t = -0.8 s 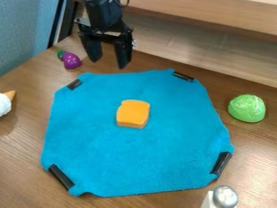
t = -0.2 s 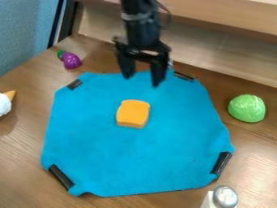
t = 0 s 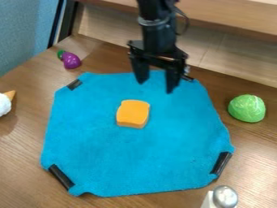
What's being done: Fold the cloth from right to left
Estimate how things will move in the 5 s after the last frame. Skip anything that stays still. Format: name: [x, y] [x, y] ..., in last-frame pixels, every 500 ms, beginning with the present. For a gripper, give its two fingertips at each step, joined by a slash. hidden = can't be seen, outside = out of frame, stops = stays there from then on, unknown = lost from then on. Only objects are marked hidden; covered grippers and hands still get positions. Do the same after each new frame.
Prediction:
blue cloth with black taped corners: [135, 134] [135, 134] [135, 134] [135, 134] [134, 133] [134, 134] [127, 131] [120, 127] [114, 124] [109, 121] [105, 120]
orange toy bread slice: [133, 114] [133, 114] [133, 114] [133, 114] [133, 114] [136, 116] [137, 118] hidden hidden hidden hidden
black robot gripper: [141, 83]/[169, 93] [191, 118]/[223, 133] [204, 141]/[237, 161] [204, 152]/[236, 173] [206, 152]/[221, 164] [209, 159]/[218, 164] [195, 138]/[202, 142] [164, 110]/[170, 113] [131, 90]/[136, 92] [112, 85]/[117, 87] [100, 85]/[106, 86]

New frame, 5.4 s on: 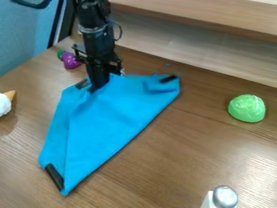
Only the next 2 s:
black robot gripper: [94, 86]/[100, 88] [93, 90]/[97, 92] [84, 95]/[95, 99] [78, 92]/[98, 97] [73, 89]/[100, 95]

